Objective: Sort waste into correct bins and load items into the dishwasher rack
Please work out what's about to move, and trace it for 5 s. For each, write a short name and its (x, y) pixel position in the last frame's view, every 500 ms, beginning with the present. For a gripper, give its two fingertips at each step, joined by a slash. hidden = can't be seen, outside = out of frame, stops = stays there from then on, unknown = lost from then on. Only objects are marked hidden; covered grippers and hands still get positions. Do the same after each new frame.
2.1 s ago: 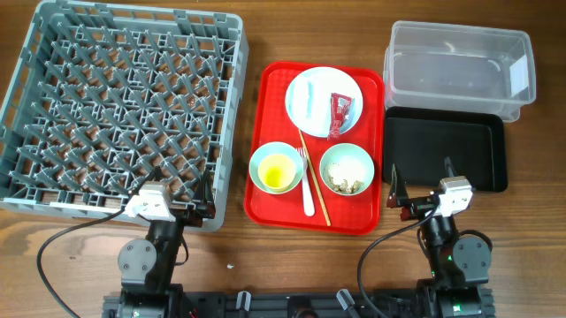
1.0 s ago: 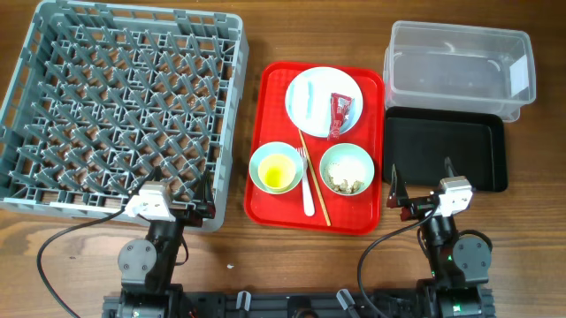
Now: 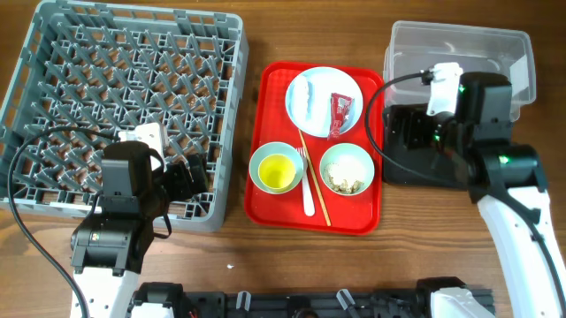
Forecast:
crumpled white napkin: (302, 97) (302, 97) (302, 97) (364, 80) hidden hidden (421, 85) stops
red sauce packet: (339, 115) (339, 115) (339, 115) (339, 115) (339, 115) (339, 115) (346, 101) (384, 79) (419, 75) (413, 68) (413, 68)
robot's right gripper: (383, 112)/(429, 108) (307, 53)/(351, 41) (293, 95)/(322, 94) (325, 79)/(326, 80) (369, 49)/(409, 59) (320, 100)/(355, 105) (330, 111)/(339, 113) (431, 55)/(432, 55) (423, 53)/(443, 70) (362, 113)/(397, 116) (318, 158)/(330, 160)

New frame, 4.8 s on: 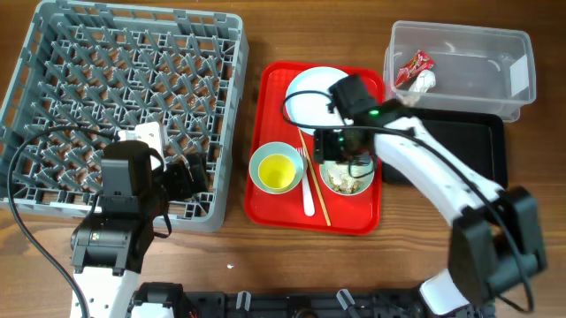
pale green bowl: (347, 169) (352, 162) (356, 162) (396, 133) (407, 125) (424, 124) (428, 121) (364, 112) (313, 105) stops
rice and food scraps: (346, 175) (351, 169) (355, 169) (398, 140) (413, 144) (419, 148) (424, 148) stops
yellow cup: (277, 171) (277, 171) (277, 171) (277, 171) (277, 171) (277, 171) (277, 171) (277, 171) (277, 171) (278, 170) (281, 150)
robot's right gripper: (316, 154)/(344, 156) (323, 157)/(329, 158) (331, 162)/(333, 163) (374, 115)/(374, 115) (409, 116)/(409, 116) (462, 103)/(462, 104) (444, 116)/(443, 117) (356, 90)/(356, 90) (291, 118)/(296, 116) (276, 146)/(293, 139) (296, 165)/(296, 165)

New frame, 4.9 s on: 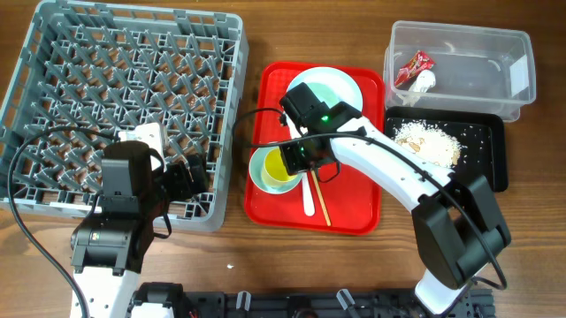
yellow cup: (280, 166) (283, 87) (271, 97) (258, 109) (258, 109) (258, 109) (177, 119) (154, 145) (141, 160) hidden (141, 160)
robot's left gripper: (157, 165)/(203, 158) (196, 109)/(234, 112) (251, 101)/(264, 137) (253, 105)/(263, 138) (252, 102)/(262, 131) (252, 105)/(260, 127) (163, 132)/(179, 125) (122, 166)/(142, 154) (120, 169)/(159, 146) (258, 132)/(301, 140) (291, 173)/(302, 177)
robot's right gripper: (293, 165)/(294, 165) (296, 89)/(297, 89) (280, 99)/(280, 99) (267, 111)/(267, 111) (267, 111)/(267, 111) (267, 110)/(269, 112) (350, 111)/(370, 116) (398, 109)/(443, 117) (398, 109)/(443, 117) (406, 110)/(453, 123) (437, 103)/(481, 126)

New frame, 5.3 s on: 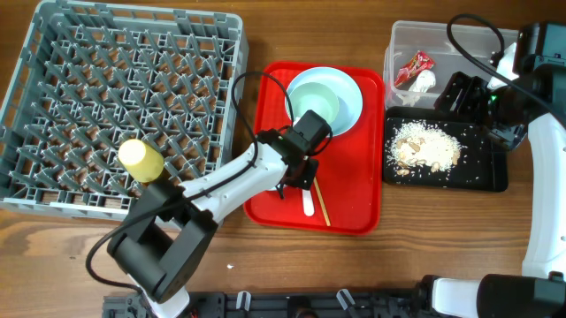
pale green bowl: (313, 105) (313, 105) (313, 105) (313, 105) (313, 105) (313, 105) (312, 106) (300, 73) (268, 49) (224, 58) (180, 67)
light blue bowl: (273, 165) (205, 106) (163, 86) (149, 101) (149, 101) (149, 101) (149, 101) (149, 101) (147, 102) (144, 104) (142, 107)
robot's left gripper: (297, 175)/(297, 175) (212, 73)/(212, 73) (161, 79)/(160, 79) (124, 108)/(127, 87) (190, 84)/(220, 76) (302, 55)/(345, 61) (328, 113)/(340, 116) (334, 116)/(334, 116) (229, 28)/(229, 28) (200, 48)/(200, 48) (148, 60)/(149, 40)

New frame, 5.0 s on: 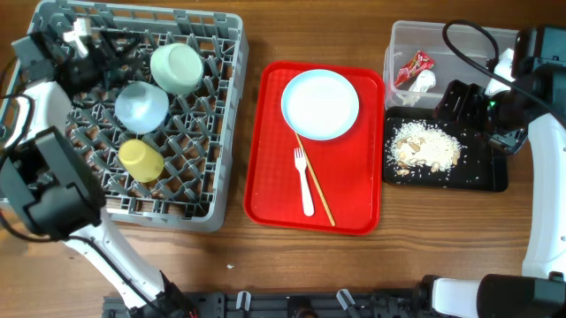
white plastic fork: (305, 181) (305, 181) (305, 181) (305, 181) (293, 184) (270, 160) (212, 102) (218, 94) hidden hidden hidden
wooden chopstick: (314, 177) (314, 177) (314, 177) (314, 177) (311, 177) (311, 177) (311, 177) (311, 177) (311, 177) (311, 177) (289, 151)
robot's left gripper: (144, 60)/(145, 39) (193, 79)/(229, 63) (262, 168)/(305, 162) (273, 181)/(313, 179) (289, 184)/(296, 183) (285, 180)/(286, 180) (213, 97)/(213, 97) (200, 97)/(229, 104) (296, 166)/(325, 164) (306, 183)/(320, 183) (306, 183)/(307, 183)

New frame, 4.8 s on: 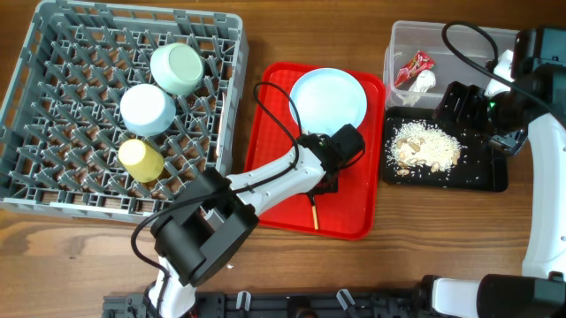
wooden chopstick: (310, 177) (258, 113) (226, 109) (213, 107) stops
light blue plate: (328, 103) (328, 103) (328, 103) (328, 103) (328, 103) (318, 107) (301, 114) (298, 114) (282, 72) (237, 60) (226, 72)
robot's left gripper: (311, 185)/(312, 185) (262, 123)/(262, 123) (209, 104)/(216, 105) (255, 74)/(285, 88) (325, 111)/(350, 137) (320, 133)/(337, 151) (327, 142)/(328, 143) (327, 140)/(327, 140) (323, 91)/(323, 91) (244, 45)/(244, 45) (232, 58)/(232, 58)

